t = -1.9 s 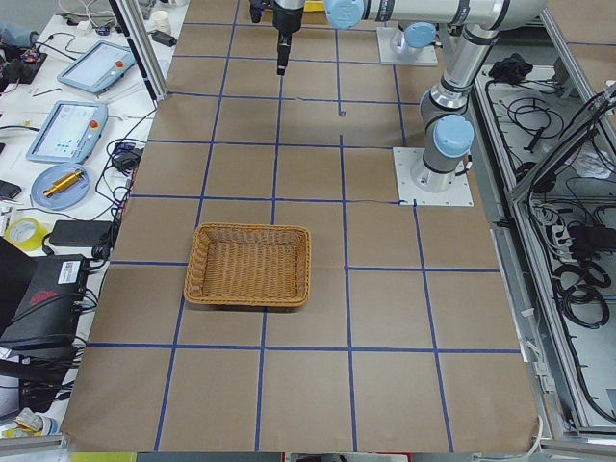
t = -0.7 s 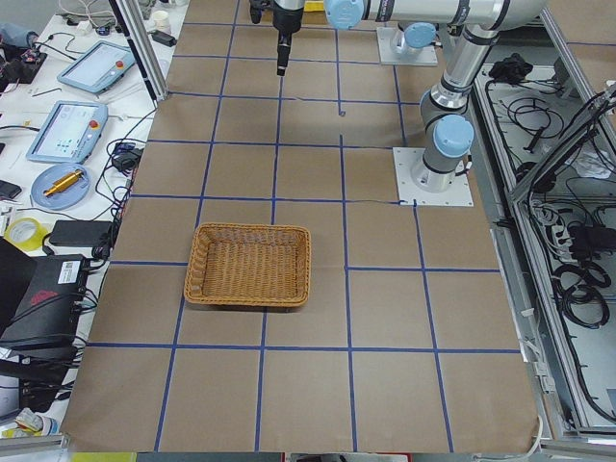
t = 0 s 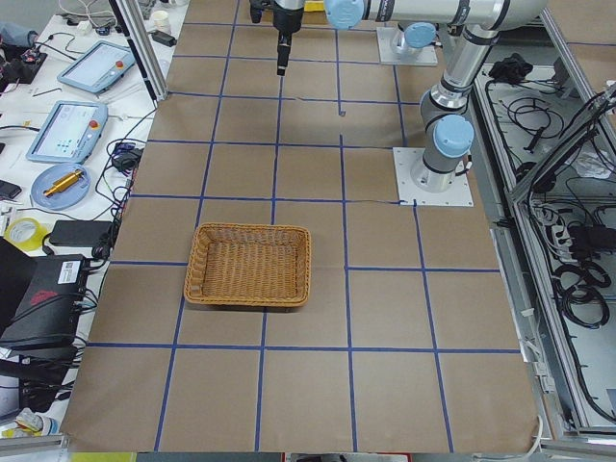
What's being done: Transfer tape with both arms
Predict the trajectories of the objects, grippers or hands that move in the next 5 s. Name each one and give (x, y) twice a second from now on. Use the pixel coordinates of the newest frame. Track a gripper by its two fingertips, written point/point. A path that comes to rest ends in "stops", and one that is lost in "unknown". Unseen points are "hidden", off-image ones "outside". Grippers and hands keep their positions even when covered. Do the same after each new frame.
robot's right gripper: outside outside outside outside outside outside outside outside outside outside (270, 21)/(273, 19)

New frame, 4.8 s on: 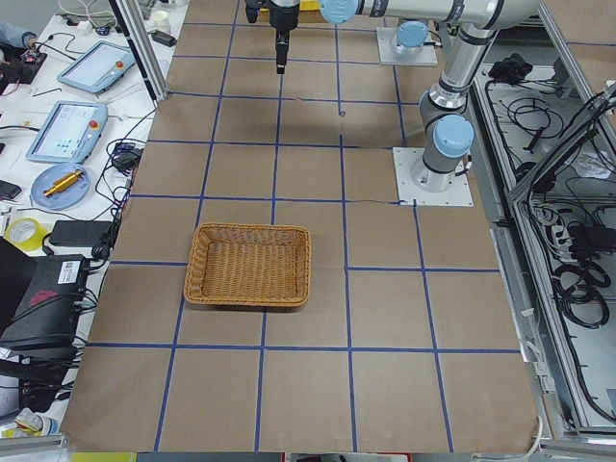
yellow tape roll: hidden (261, 65) (263, 75) (267, 88) (272, 93) (272, 93) (272, 93) (272, 93) (272, 93) (266, 95) (257, 97)
robot's left gripper: (281, 75)/(282, 56) (281, 75)/(282, 56) (281, 75)/(282, 57) (282, 79)/(283, 60) (280, 83)/(280, 63) (275, 88)/(276, 69) (266, 92)/(268, 73) (267, 100)/(268, 83) (270, 106)/(271, 93) (271, 103)/(271, 99) (256, 103)/(256, 99)
robot's right gripper: (278, 4)/(279, 2) (259, 55)/(263, 53) (256, 87)/(261, 86) (264, 96)/(268, 94) (264, 95)/(273, 92) (255, 66)/(273, 59) (266, 12)/(277, 1) outside outside stops

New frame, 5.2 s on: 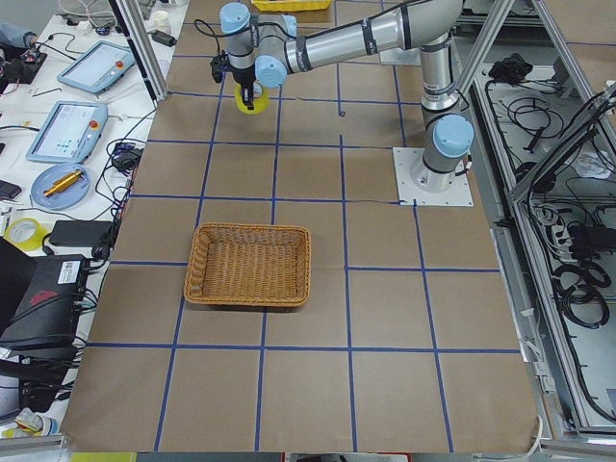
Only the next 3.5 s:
yellow tape roll: (252, 98) (253, 164) (255, 231) (255, 263) stops
robot's left gripper: (250, 119)/(250, 115) (252, 190)/(253, 184) (253, 265)/(255, 259) (248, 285)/(250, 279) (252, 281)/(254, 275) (249, 273)/(252, 264) (235, 228)/(244, 202) (248, 134)/(251, 112)

